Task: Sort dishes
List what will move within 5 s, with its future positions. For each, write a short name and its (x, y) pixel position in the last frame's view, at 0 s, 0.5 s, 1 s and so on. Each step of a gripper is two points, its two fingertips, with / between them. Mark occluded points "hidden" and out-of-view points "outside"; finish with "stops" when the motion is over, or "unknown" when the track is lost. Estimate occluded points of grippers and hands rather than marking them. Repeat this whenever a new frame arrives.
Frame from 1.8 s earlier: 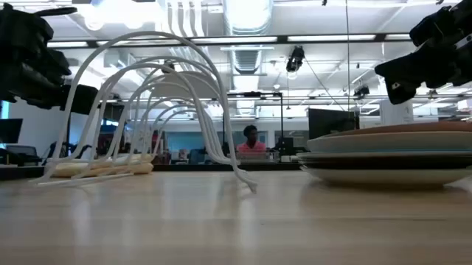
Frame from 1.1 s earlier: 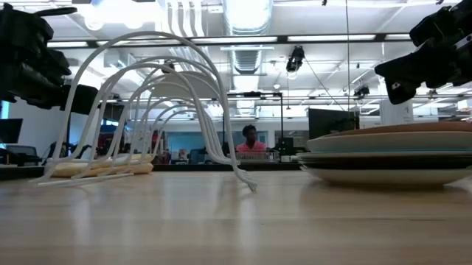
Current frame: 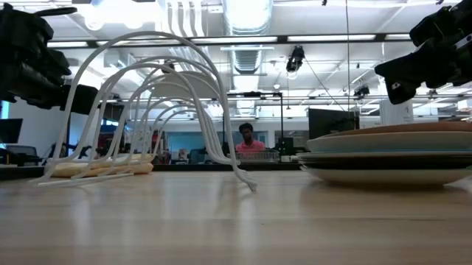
robot's left gripper: (66, 102)/(76, 104) (66, 102)/(76, 104) (66, 102)/(76, 104) (67, 101)/(77, 103) (109, 52)/(114, 48) (94, 7)/(97, 1) (113, 27)/(118, 23) (123, 62)/(128, 58) (123, 70)/(128, 66) (126, 76)/(131, 73) (126, 76)/(131, 73)
robot's right gripper: (376, 71)/(376, 71) (376, 71)/(376, 71) (374, 66)/(374, 66) (374, 67)/(374, 67) (372, 51)/(372, 51) (360, 69)/(360, 69) (352, 90)/(352, 90) (355, 102)/(355, 102) (389, 118)/(394, 124) (408, 130)/(416, 135) (410, 139)/(415, 142)

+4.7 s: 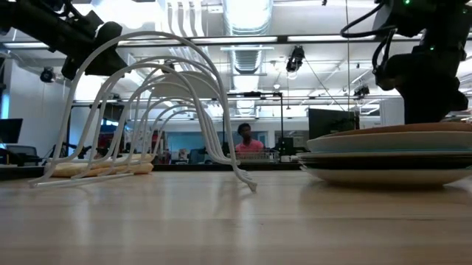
brown divided plate: (398, 135) (398, 127) (398, 119) hidden hidden hidden hidden hidden hidden hidden hidden
light grey plate: (395, 143) (397, 142) (399, 142) (396, 142) (393, 142) (391, 142) (391, 142) (391, 142) (390, 142) (388, 142) (386, 141)
robot's left gripper: (126, 76)/(131, 73) (126, 76)/(131, 74) (127, 79)/(133, 76) (127, 78)/(133, 76) (127, 78)/(133, 76) (127, 78)/(133, 76) (127, 79)/(133, 76) (127, 78)/(133, 76) (127, 78)/(133, 76) (130, 84)/(136, 82) (136, 88)/(141, 86)
robot's right gripper: (411, 136)/(417, 139) (413, 143)/(416, 145) (408, 137)/(408, 138) (402, 134)/(403, 134) (394, 132)/(396, 133) (385, 129)/(388, 130) (367, 137)/(364, 136) (339, 141)/(337, 139) (328, 137)/(324, 134) (327, 140)/(324, 138) (326, 141)/(324, 140)

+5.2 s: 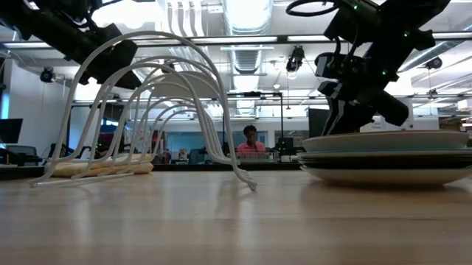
light grey plate: (385, 141) (385, 141) (387, 141) (387, 138) (383, 137) (378, 139) (375, 141) stops
robot's left gripper: (136, 88)/(142, 87) (137, 86)/(143, 85) (138, 85)/(143, 84) (138, 85)/(143, 84) (138, 85)/(143, 84) (138, 85)/(143, 84) (138, 84)/(144, 83) (144, 78)/(150, 76) (154, 78)/(159, 75) stops
robot's right gripper: (326, 141)/(323, 139) (328, 143)/(323, 139) (330, 144)/(325, 141) (334, 147)/(330, 145) (333, 147)/(332, 146) (332, 146)/(332, 146) (330, 139)/(330, 139) (330, 124)/(330, 124) (329, 127)/(328, 127) (328, 144)/(324, 141) (325, 142)/(325, 142)

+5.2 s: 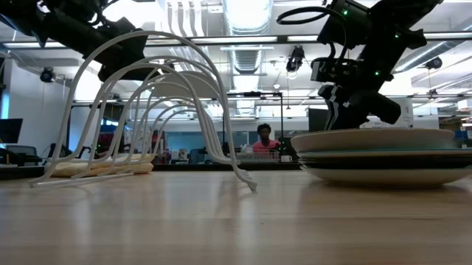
brown divided plate: hidden hidden hidden (353, 140) (353, 132) (352, 125) (353, 125) (356, 132) (359, 139) stops
light grey plate: (372, 141) (369, 142) (365, 143) (361, 144) (363, 144) (365, 144) (369, 143) (372, 143) stops
robot's left gripper: (156, 80)/(161, 77) (156, 80)/(161, 77) (156, 80)/(161, 77) (156, 80)/(161, 77) (159, 76)/(163, 73) (186, 56)/(187, 50) (229, 42)/(230, 36) (250, 45)/(252, 39) (249, 42)/(250, 36) (248, 44)/(249, 38) (246, 47)/(247, 41)
robot's right gripper: (325, 143)/(324, 142) (326, 149)/(323, 146) (325, 148)/(324, 147) (323, 135)/(323, 135) (327, 114)/(327, 114) (328, 98)/(328, 98) (328, 93)/(328, 93) (329, 93)/(329, 93) (330, 124)/(327, 119) (330, 132)/(326, 130) (330, 134)/(327, 133)

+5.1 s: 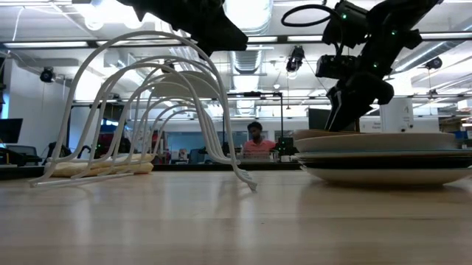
brown divided plate: (359, 139) (358, 139) (354, 138) (362, 133) (359, 113) (315, 37) (268, 24) (238, 22) (223, 42) (211, 71) (201, 86)
robot's left gripper: (246, 47)/(247, 41) (246, 47)/(247, 41) (246, 47)/(247, 41) (246, 47)/(247, 41) (239, 28)/(240, 20) (191, 7)/(192, 1) (156, 12)/(157, 7) (148, 22)/(151, 17) (147, 13)/(150, 10) (152, 10)/(156, 7) (158, 6)/(162, 4)
robot's right gripper: (330, 134)/(326, 133) (327, 137)/(325, 136) (326, 137)/(326, 137) (335, 122)/(335, 122) (338, 100)/(338, 100) (317, 21)/(317, 21) (295, 11)/(295, 11) outside (264, 10)/(264, 10) (254, 35)/(254, 35) (246, 48)/(246, 48)

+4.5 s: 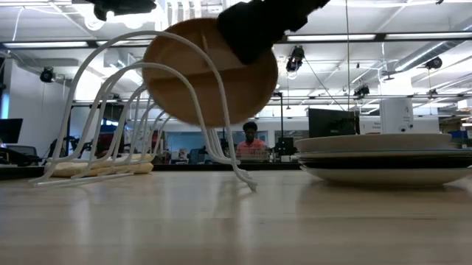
brown divided plate: (210, 73) (200, 87) (190, 101) (183, 112) (189, 113) (184, 117) (176, 119) (165, 123) (156, 125) stops
robot's left gripper: (153, 10)/(156, 7) (158, 5)/(162, 3) (158, 5)/(162, 3) (160, 7)/(163, 5) (161, 8)/(165, 6) (161, 9)/(165, 6) (161, 12)/(165, 10) (161, 17)/(165, 14) outside outside (156, 2)/outside
robot's right gripper: (253, 37)/(253, 37) (244, 49)/(244, 49) (233, 67)/(233, 67) (224, 71)/(231, 66) (213, 59)/(228, 50) (205, 59)/(226, 48) (187, 58)/(214, 57) (202, 56)/(226, 56) (277, 63)/(292, 63) (347, 77)/(360, 83) (373, 107)/(391, 113)

